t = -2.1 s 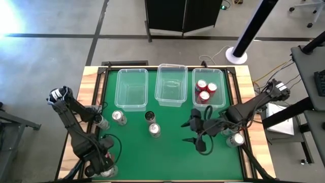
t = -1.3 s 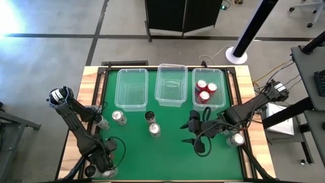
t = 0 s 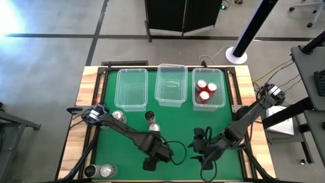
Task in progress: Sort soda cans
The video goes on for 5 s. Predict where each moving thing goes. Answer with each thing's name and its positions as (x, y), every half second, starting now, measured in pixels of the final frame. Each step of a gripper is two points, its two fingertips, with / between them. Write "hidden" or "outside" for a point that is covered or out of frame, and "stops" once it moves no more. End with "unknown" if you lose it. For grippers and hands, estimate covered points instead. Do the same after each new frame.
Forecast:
red soda can: hidden hidden (161, 151) (161, 151) (161, 151) (161, 151) (161, 151) (161, 151) hidden hidden (195, 112)
left gripper: (167, 147)/(162, 158) (167, 148)/(161, 158) (166, 142)/(160, 163) (149, 145)/(148, 162) (149, 141)/(150, 159) (148, 137)/(150, 154) (147, 136)/(149, 153) stops
right gripper: (187, 147)/(190, 158) (183, 148)/(187, 164) (177, 150)/(181, 167) (165, 152)/(169, 169) (156, 152)/(160, 169) (151, 149)/(155, 165) (154, 148)/(158, 161) (156, 146)/(159, 157) (162, 138)/(164, 150) (177, 124)/(178, 135) (192, 109)/(191, 121)

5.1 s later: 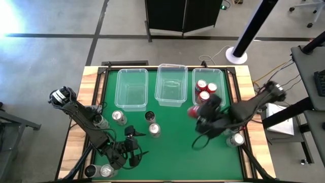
red soda can: (195, 112) (202, 102) (209, 94) (212, 97) hidden hidden hidden hidden (212, 99) stops
right gripper: (195, 106)/(193, 118) (201, 97)/(201, 108) (206, 89)/(208, 100) (209, 92)/(211, 103) (209, 94)/(210, 104) (208, 94)/(209, 105) (207, 91)/(208, 104) (206, 89)/(205, 103) (196, 89)/(195, 102) (174, 95)/(174, 102) (165, 98)/(165, 103)

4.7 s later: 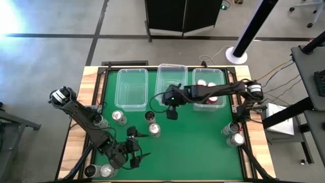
silver soda can: (155, 131) (155, 131) (155, 131) (155, 131) (155, 131) (157, 132) (162, 136) (166, 140) (166, 141) hidden (165, 105)
right gripper: (165, 97)/(165, 102) (166, 100)/(166, 104) (166, 101)/(166, 106) (166, 109)/(163, 123) (161, 120)/(156, 135) (158, 123)/(153, 138) (161, 129)/(158, 142) (164, 135)/(163, 146) (164, 135)/(164, 147) (164, 135)/(164, 147) (165, 106)/(164, 118)

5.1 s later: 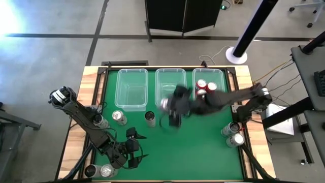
silver soda can: (165, 105) (168, 84) stops
left gripper: (147, 138)/(149, 155) (147, 137)/(149, 154) (148, 136)/(150, 153) (148, 136)/(150, 152) (148, 136)/(150, 152) (152, 139)/(153, 156) (154, 140)/(155, 158) stops
right gripper: (165, 99)/(164, 111) (168, 79)/(165, 90) (167, 79)/(163, 90) (167, 78)/(162, 90) (167, 75)/(162, 87) (180, 101)/(177, 115) (207, 136)/(206, 152) (223, 134)/(224, 151) (230, 131)/(232, 149) (230, 134)/(234, 148) (229, 136)/(233, 148)

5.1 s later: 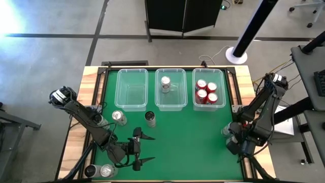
silver soda can: (234, 141) (231, 158) hidden hidden hidden hidden hidden hidden hidden (175, 86) (175, 88)
right gripper: (229, 136)/(233, 148) (227, 153)/(230, 165) (193, 145)/(194, 157) (174, 126)/(176, 138) (172, 119)/(172, 131) (172, 119)/(170, 131) (172, 119)/(169, 131) (171, 109)/(168, 120) (171, 87)/(169, 98) (173, 81)/(172, 92) (173, 83)/(172, 94)

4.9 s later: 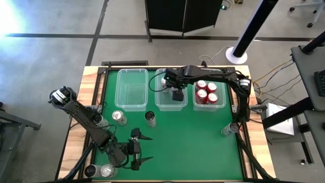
silver soda can: (119, 118) (119, 118) (119, 118) (119, 118) (119, 118) (119, 118) (119, 118) (121, 118) (139, 119) (156, 109) (166, 94)
left gripper: (153, 139)/(154, 157) (153, 139)/(153, 157) (151, 137)/(152, 155) (140, 130)/(143, 145) (125, 118)/(128, 130) (120, 111)/(122, 125) (123, 113)/(122, 125) (124, 114)/(122, 125) (141, 114)/(141, 125) (158, 104)/(158, 115) (168, 89)/(167, 100)
right gripper: (173, 83)/(172, 94) (172, 83)/(172, 94) (172, 82)/(171, 94) (171, 88)/(171, 101) (172, 109)/(173, 123) (178, 135)/(182, 152) (177, 134)/(181, 151) (178, 134)/(180, 151) (180, 135)/(182, 152) (186, 137)/(187, 152) (192, 138)/(191, 153)

